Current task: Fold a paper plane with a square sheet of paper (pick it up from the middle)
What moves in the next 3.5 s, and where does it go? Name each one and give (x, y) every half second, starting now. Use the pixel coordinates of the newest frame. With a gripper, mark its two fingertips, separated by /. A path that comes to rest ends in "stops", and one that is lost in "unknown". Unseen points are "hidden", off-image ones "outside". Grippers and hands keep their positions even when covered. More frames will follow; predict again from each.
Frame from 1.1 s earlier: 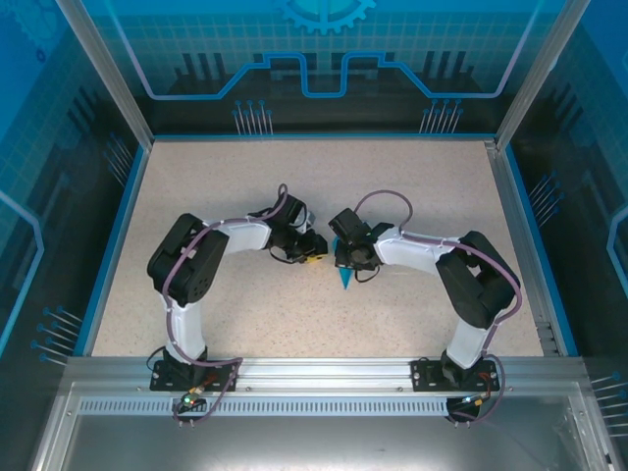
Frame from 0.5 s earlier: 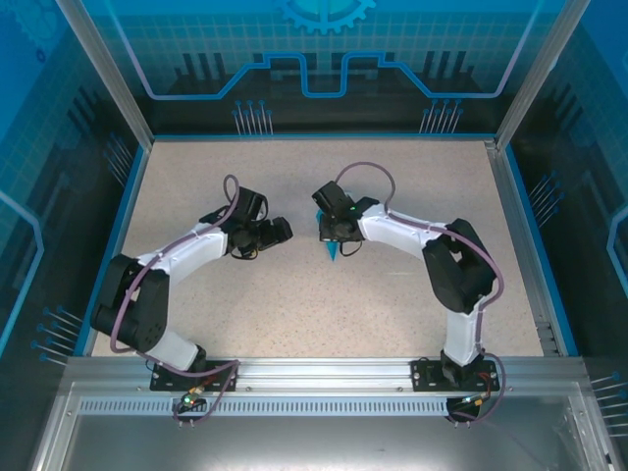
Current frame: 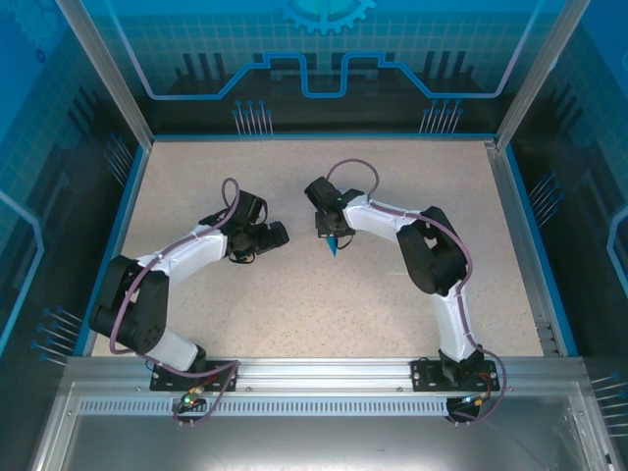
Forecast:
robot's left gripper: (254, 251)/(281, 239) (254, 253)/(281, 241) (251, 253)/(279, 242) (228, 227)/(261, 215) (194, 227)/(227, 218) (199, 227)/(232, 224) (203, 221)/(234, 219) (206, 221)/(237, 219)
robot's right gripper: (332, 229)/(334, 229) (329, 231)/(336, 231) (324, 228)/(341, 228) (361, 186)/(397, 190) (437, 224)/(473, 232) (421, 223)/(456, 225) (411, 221)/(445, 220) (410, 219)/(443, 216)

